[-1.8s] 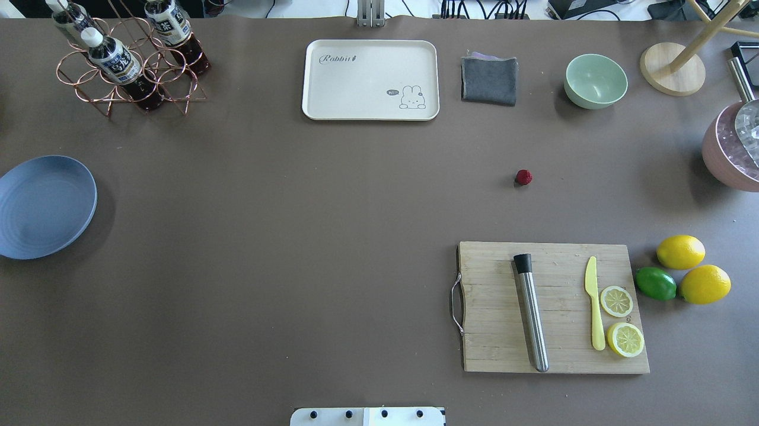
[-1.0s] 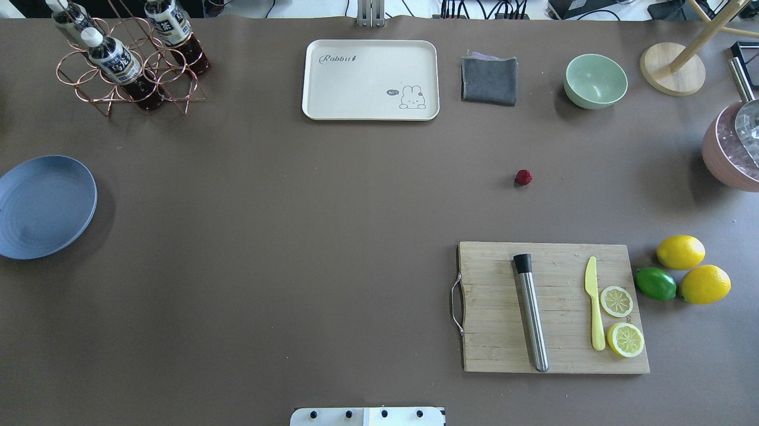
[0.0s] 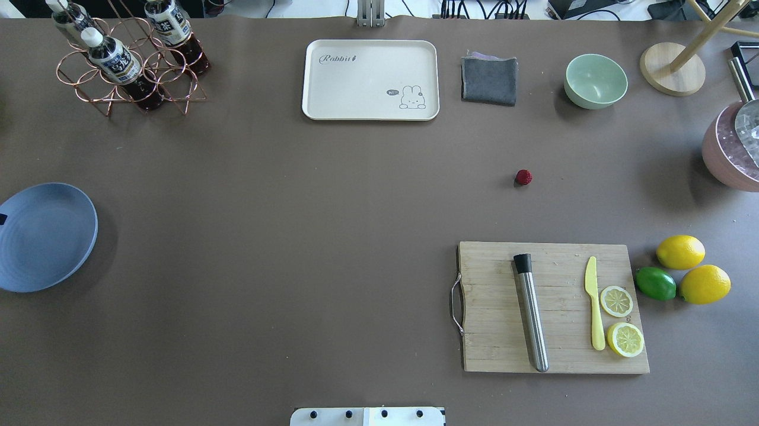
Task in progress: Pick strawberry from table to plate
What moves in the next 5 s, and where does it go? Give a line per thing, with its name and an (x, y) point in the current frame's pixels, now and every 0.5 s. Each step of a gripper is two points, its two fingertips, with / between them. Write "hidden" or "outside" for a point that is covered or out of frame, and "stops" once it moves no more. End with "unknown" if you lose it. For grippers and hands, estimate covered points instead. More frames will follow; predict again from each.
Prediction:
blue plate: (42, 237) (70, 211) (147, 204) (231, 198) (314, 193) (352, 212) (378, 236) (381, 243) stops
robot's left gripper: outside/(3, 223) (22, 208)/(24, 208) (57, 182)/(59, 182) (145, 184)/(146, 183) (252, 193)/(254, 193) (317, 220)/(318, 219) (327, 242)/(329, 242) (328, 252)/(330, 252) (310, 241)/(337, 236) (284, 214)/(325, 208) (267, 192)/(311, 187)
robot's right gripper: outside outside (724, 138)/outside (652, 136)/(697, 134) (606, 143)/(652, 147) (570, 159)/(615, 163) (557, 167)/(601, 169) (554, 165)/(598, 168) (552, 166)/(596, 169) (539, 171)/(583, 173) (516, 174)/(557, 177)

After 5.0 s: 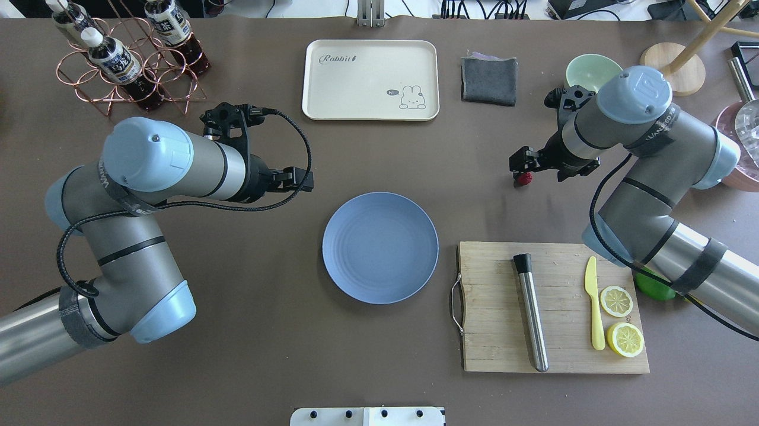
red strawberry: (523, 178) (523, 178) (523, 178) (522, 175) (519, 168) (506, 159) (479, 170) (409, 206) (397, 234) (385, 250) (379, 252)
robot's left gripper: (267, 191)/(310, 187) (260, 190)/(304, 187) (259, 190)/(303, 187) (258, 191)/(302, 188) (258, 187)/(302, 184) (218, 163)/(262, 167) (127, 146)/(171, 158) (46, 152)/(88, 159) (9, 157)/(52, 162) outside/(16, 167) outside/(7, 173)
robot's right gripper: (515, 175)/(556, 177) (507, 176)/(548, 178) (506, 173)/(545, 175) (512, 173)/(536, 175) (511, 164)/(524, 165) (498, 153)/(512, 155) (454, 172)/(468, 174) (403, 201)/(417, 202) (389, 230)/(403, 230) (378, 247)/(392, 247) (369, 248)/(386, 248)

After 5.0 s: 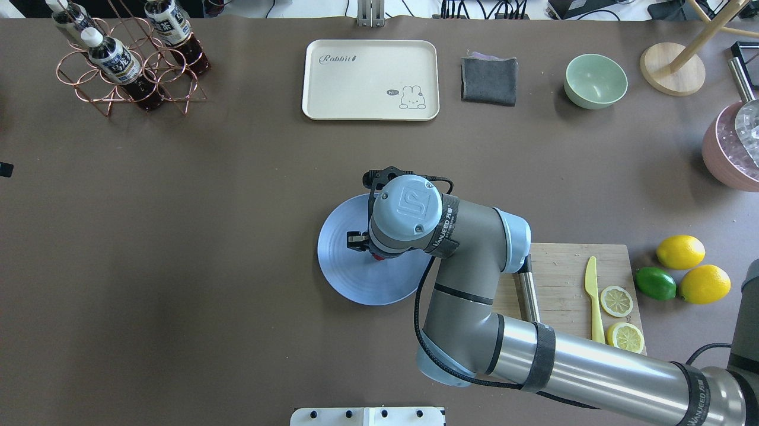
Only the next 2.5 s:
robot's left gripper: outside/(7, 173) outside/(4, 178) outside outside outside outside
robot's right gripper: (367, 248)/(388, 248) (368, 218)/(413, 221) (453, 185)/(499, 186) (583, 164)/(628, 159) (741, 154)/outside outside

